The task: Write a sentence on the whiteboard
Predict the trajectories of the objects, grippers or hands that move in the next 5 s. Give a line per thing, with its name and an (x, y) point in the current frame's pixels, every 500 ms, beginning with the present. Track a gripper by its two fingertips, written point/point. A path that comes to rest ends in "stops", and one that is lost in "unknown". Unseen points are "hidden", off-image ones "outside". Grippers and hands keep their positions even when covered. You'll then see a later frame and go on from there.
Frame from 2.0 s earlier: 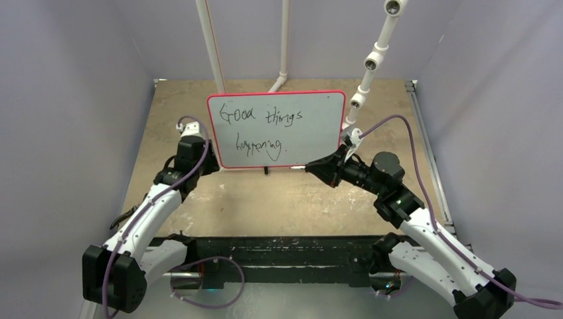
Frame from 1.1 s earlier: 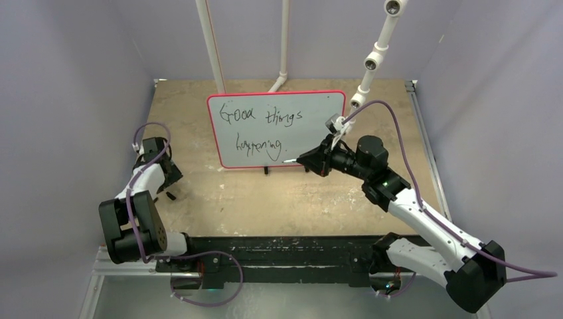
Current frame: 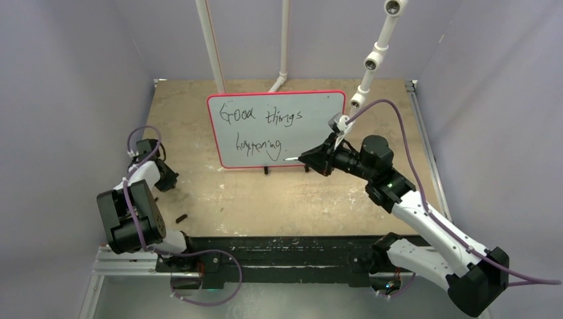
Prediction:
white marker pen: (306, 158) (310, 160) (313, 163) (316, 161) (319, 159) (325, 155) stops
black marker cap: (181, 218) (183, 228) (182, 230) (182, 231) (182, 231) (182, 231) (181, 229) (179, 227) stops
robot's left gripper: (174, 186)/(174, 186) (199, 181)/(200, 181) (176, 192)/(191, 184) (170, 204)/(184, 193) (171, 218)/(181, 200) (178, 228)/(186, 209) (183, 229)/(187, 209) (180, 227)/(183, 210) (179, 228)/(180, 209) (180, 224)/(181, 212) (175, 228)/(175, 210)
robot's right gripper: (300, 156)/(300, 155) (306, 159)/(307, 159) (308, 160)/(309, 159) (311, 158)/(312, 157) (316, 155)/(317, 154) (322, 152)/(323, 151) stops

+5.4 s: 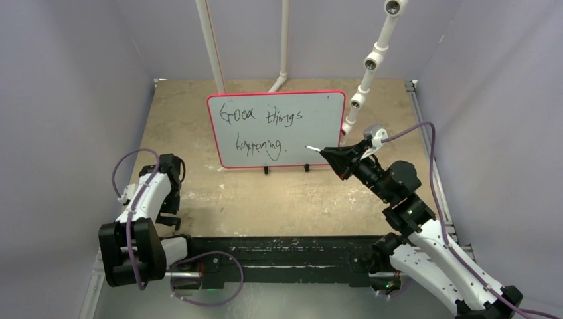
white marker pen: (326, 152) (326, 152) (326, 152) (326, 152) (326, 152) (326, 152) (326, 152) (328, 153) (317, 157) (306, 163) (302, 169)
black marker cap: (178, 226) hidden hidden hidden hidden hidden hidden (201, 174) (231, 169) (261, 170) (277, 177)
robot's left gripper: (168, 225)/(170, 205) (174, 228)/(176, 212) (186, 214)/(189, 200) (196, 204)/(202, 190) (188, 207)/(193, 194) (186, 205)/(189, 198) (187, 198)/(188, 197) (192, 173)/(194, 172) (226, 164)/(228, 164) (267, 174)/(267, 176) (278, 181)/(279, 183)
robot's right gripper: (322, 149)/(323, 148) (322, 149)/(323, 148) (322, 149)/(323, 148) (322, 149)/(323, 148) (322, 149)/(323, 148) (322, 149)/(323, 148) (322, 149)/(323, 148) (323, 149)/(324, 149) (313, 148)/(314, 147) (299, 159)/(299, 158) (297, 169)/(297, 168)

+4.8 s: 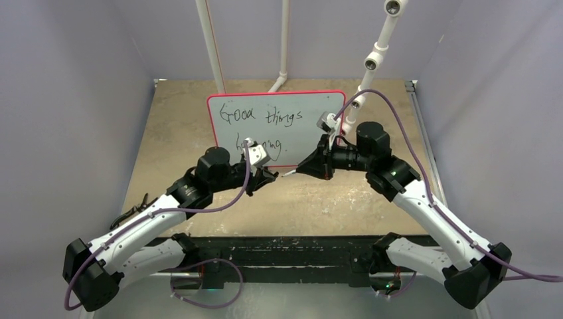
white marker pen: (302, 168) (301, 170) (301, 171) (301, 170) (301, 170) (300, 171) (297, 173) (295, 176) (295, 179) (295, 182) (297, 175)
black marker cap: (275, 175) (277, 179) (279, 182) (279, 182) (279, 182) (278, 183) (277, 185) (275, 188) (276, 191) (278, 192) (280, 183)
robot's left gripper: (274, 176)/(275, 178) (278, 182)/(279, 184) (278, 183)/(278, 184) (278, 183)/(279, 184) (278, 183)/(279, 184) (278, 183)/(279, 185) (277, 185)/(277, 187) (274, 189)/(275, 190) (276, 186)/(276, 187) (271, 178)/(274, 183) (261, 168)/(268, 174)
robot's right gripper: (297, 167)/(298, 166) (296, 170)/(297, 169) (296, 170)/(296, 169) (298, 169)/(298, 168) (297, 169)/(297, 168) (296, 171)/(296, 170) (292, 174)/(293, 173) (290, 177)/(290, 176) (289, 181)/(290, 180) (289, 181)/(290, 180) (292, 176)/(292, 175)

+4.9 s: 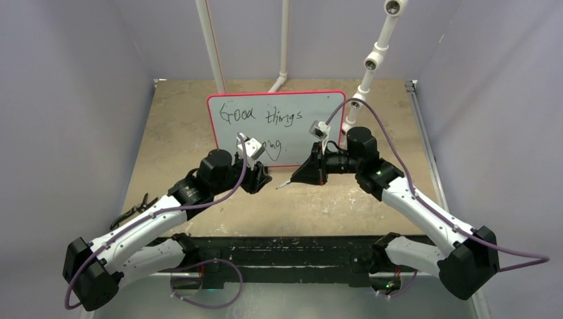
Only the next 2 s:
white marker pen: (296, 178) (304, 162) (319, 180) (322, 184) (323, 186)
black marker cap: (279, 187) (285, 166) (303, 181) (307, 183) (308, 183)
robot's left gripper: (265, 171)/(271, 177) (247, 158)/(261, 166) (215, 150)/(233, 151) (200, 148)/(222, 147) (187, 147)/(211, 144)
robot's right gripper: (291, 177)/(291, 177) (298, 160)/(299, 160) (312, 179)/(312, 179) (319, 178)/(322, 179) (326, 166)/(343, 174)

